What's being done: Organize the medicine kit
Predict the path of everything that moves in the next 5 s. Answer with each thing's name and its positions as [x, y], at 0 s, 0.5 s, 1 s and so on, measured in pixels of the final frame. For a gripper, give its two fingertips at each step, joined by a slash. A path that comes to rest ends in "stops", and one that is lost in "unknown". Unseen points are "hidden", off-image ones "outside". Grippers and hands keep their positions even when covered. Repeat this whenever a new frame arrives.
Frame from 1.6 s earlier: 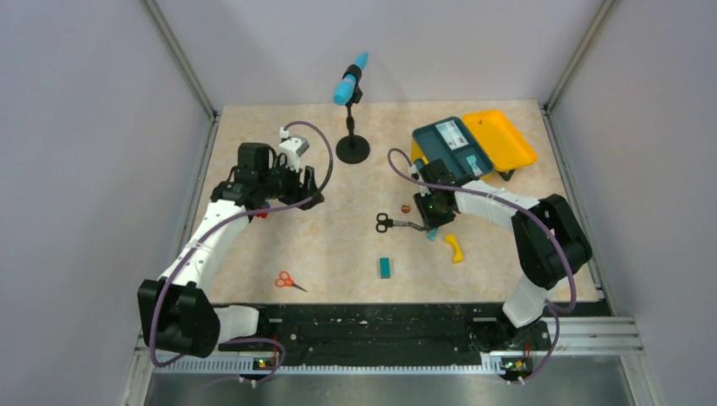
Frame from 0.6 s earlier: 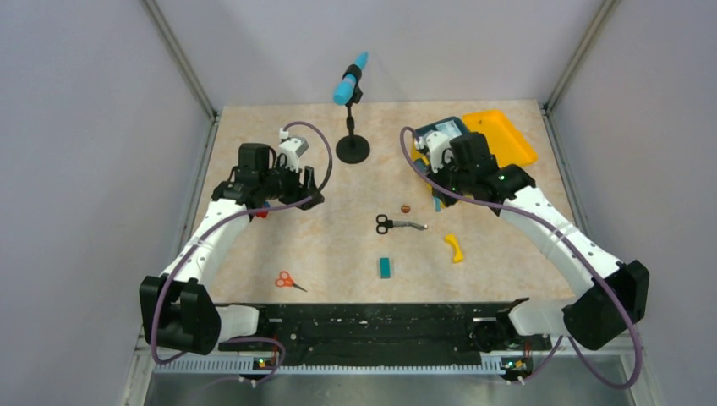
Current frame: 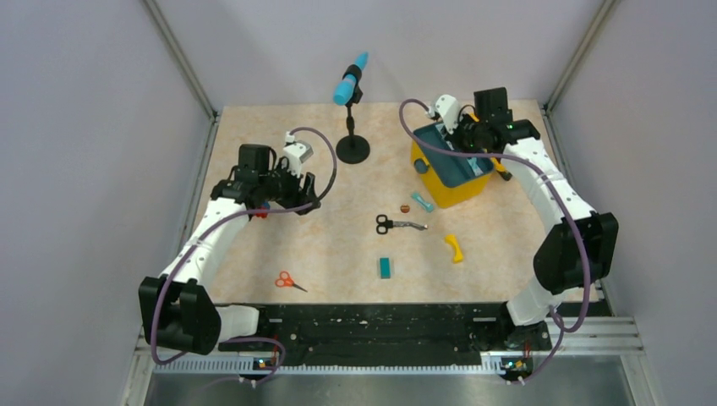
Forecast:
light blue packet: [422, 202] [422, 202] [422, 202] [423, 203] [440, 182] [460, 165] [470, 162] hidden hidden [470, 163] [470, 163]
robot's left gripper: [304, 194]/[319, 203] [303, 199]/[319, 209] [301, 212]/[319, 219] [301, 209]/[319, 216] [301, 209]/[319, 216] [302, 208]/[319, 215] [301, 208]/[319, 215] [300, 221]/[313, 232] [291, 250]/[297, 265] [295, 242]/[303, 255] [306, 225]/[318, 234]
robot's right gripper: [453, 147]/[455, 145] [399, 197]/[403, 185] [414, 206]/[419, 198] [418, 202]/[421, 198] [422, 188]/[423, 186] [472, 148]/[474, 147] [465, 148]/[474, 142] [432, 183]/[440, 172] [416, 219]/[421, 209] [431, 163]/[439, 158] [407, 202]/[410, 193]

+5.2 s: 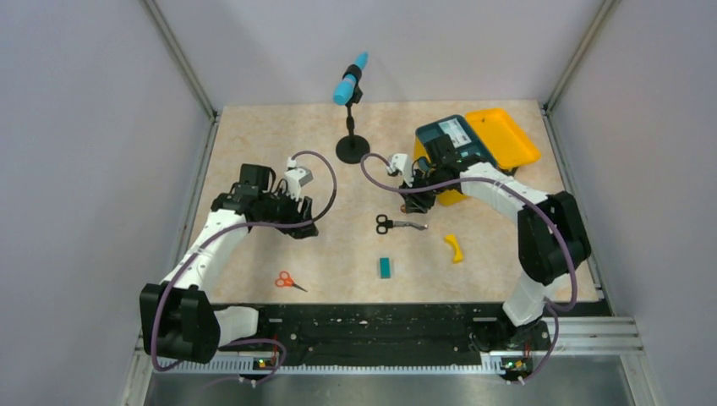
robot's left gripper: [305, 224]/[317, 232] [299, 223]/[312, 229] [298, 222]/[311, 228] [298, 220]/[312, 226] [301, 219]/[314, 224] [301, 219]/[314, 224] [295, 218]/[309, 222] stops
robot's right gripper: [405, 211]/[408, 203] [406, 211]/[409, 202] [402, 211]/[404, 204] [403, 204]/[404, 202] [430, 159]/[431, 156] [404, 193]/[407, 184] [408, 203]/[415, 195] [411, 202]/[417, 195] [413, 206]/[419, 198] [417, 208]/[420, 203] [436, 160]/[441, 155]

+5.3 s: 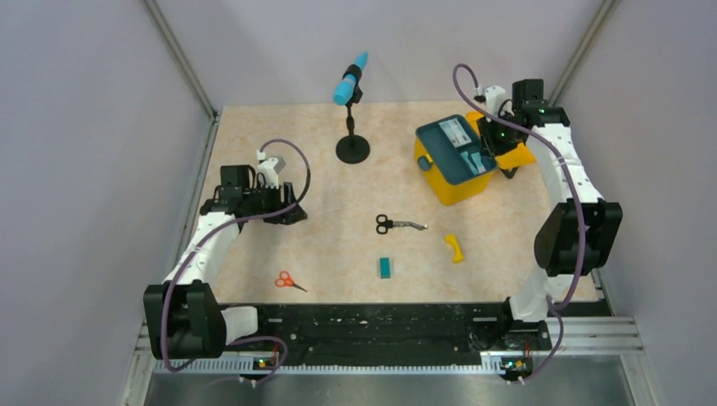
robot's left gripper: [293, 213]/[306, 215] [291, 213]/[305, 214] [288, 212]/[302, 213] [286, 216]/[301, 219] [297, 216]/[310, 221] [302, 212]/[314, 211] [304, 211]/[317, 208] [325, 213]/[336, 210] [360, 207]/[369, 206] [380, 206]/[380, 206] [376, 212]/[376, 212]
robot's right gripper: [482, 153]/[488, 150] [476, 154]/[482, 151] [471, 149]/[481, 145] [466, 144]/[477, 138] [416, 222]/[418, 213] [423, 227]/[423, 220] [425, 230]/[425, 224] [421, 228]/[420, 226] [414, 222]/[414, 221] [412, 220]/[412, 219] [414, 236]/[414, 220]

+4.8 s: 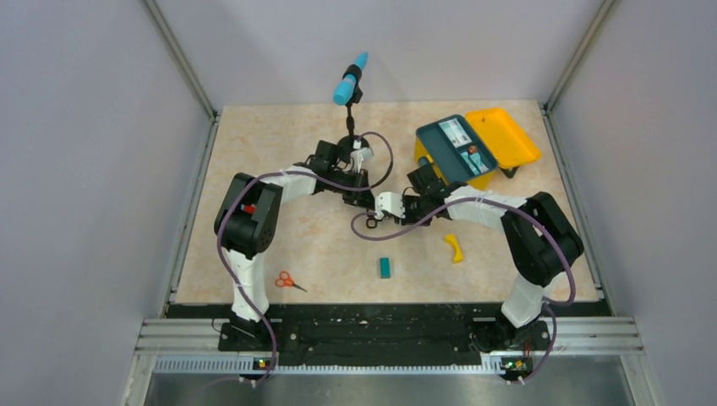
black-handled shears: [389, 220] [384, 223] [391, 213] [408, 194] [422, 179] [436, 163] [444, 155] hidden hidden hidden hidden
robot's left gripper: [379, 208]/[379, 208] [375, 211]/[375, 212] [373, 212]/[375, 214] [348, 198]/[354, 205] [338, 213]/[345, 221] [332, 217]/[339, 225] [310, 213]/[321, 222] [271, 246]/[280, 254] [288, 277]/[288, 287] [293, 273]/[292, 275] [336, 244]/[336, 246]
robot's right gripper: [411, 222]/[411, 215] [405, 239]/[405, 224] [400, 235]/[400, 234] [433, 192]/[434, 191] [453, 153]/[454, 152] [446, 168]/[451, 167] [442, 156]/[453, 153] [388, 201]/[394, 189] [392, 200]/[399, 187] [397, 199]/[404, 186] [414, 190]/[423, 178]

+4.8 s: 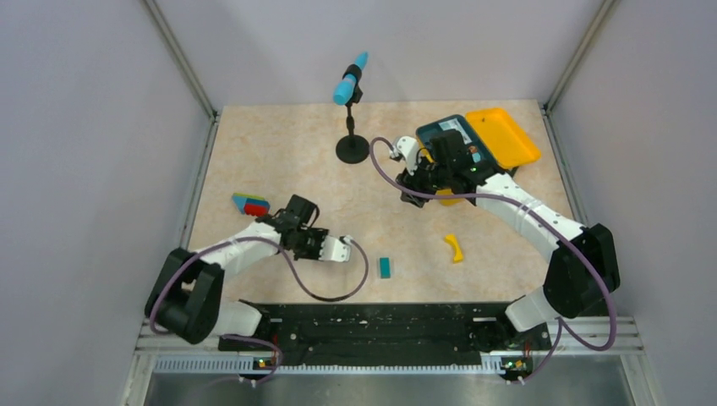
robot's left gripper: [318, 252]/[318, 254] [343, 233]/[344, 242] [308, 215]/[318, 215] [299, 219]/[309, 213] [299, 221]/[308, 214] [303, 226]/[312, 217] [309, 232]/[318, 223] [312, 233]/[321, 226] [291, 216]/[300, 208] [273, 213]/[281, 204] [275, 217]/[282, 207]
robot's right gripper: [403, 197]/[411, 184] [418, 193]/[427, 182] [382, 220]/[384, 210] [344, 236]/[345, 225] [349, 244]/[349, 234] [346, 245]/[346, 244] [347, 243]/[347, 242] [347, 241]/[347, 237] [349, 255]/[347, 242] [341, 253]/[338, 239] [339, 252]/[334, 234]

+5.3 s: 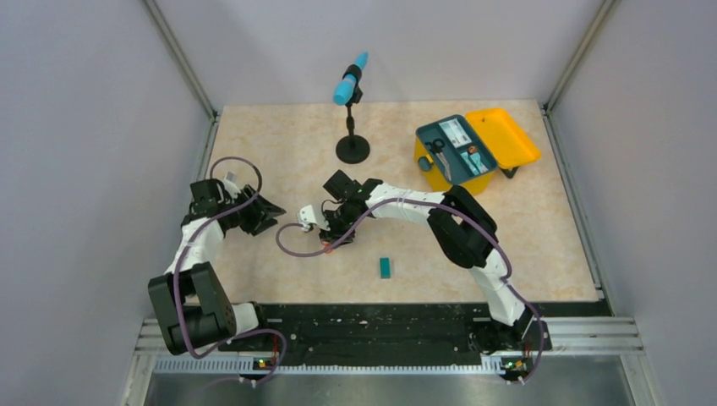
small orange scissors: [333, 243] [331, 244] [331, 242] [331, 240] [333, 238] [337, 236] [340, 236] [342, 236] [347, 237] [409, 184] [449, 147]
robot's left gripper: [277, 220]/[284, 211] [299, 241]/[306, 231] [312, 239]/[318, 233] [320, 240]/[324, 234] [326, 232]/[326, 232] [328, 231]/[328, 231] [330, 234]/[330, 234] [331, 228]/[331, 228] [326, 227]/[330, 222] [304, 217]/[313, 208] [292, 195]/[303, 190]
robot's right gripper: [333, 248]/[331, 240] [335, 246]/[334, 243] [333, 243]/[332, 240] [333, 242]/[332, 239] [333, 240]/[333, 237] [346, 243]/[347, 228] [340, 248]/[342, 233] [340, 245]/[341, 239] [347, 241]/[347, 241] [409, 177]/[410, 177] [444, 159]/[449, 157]

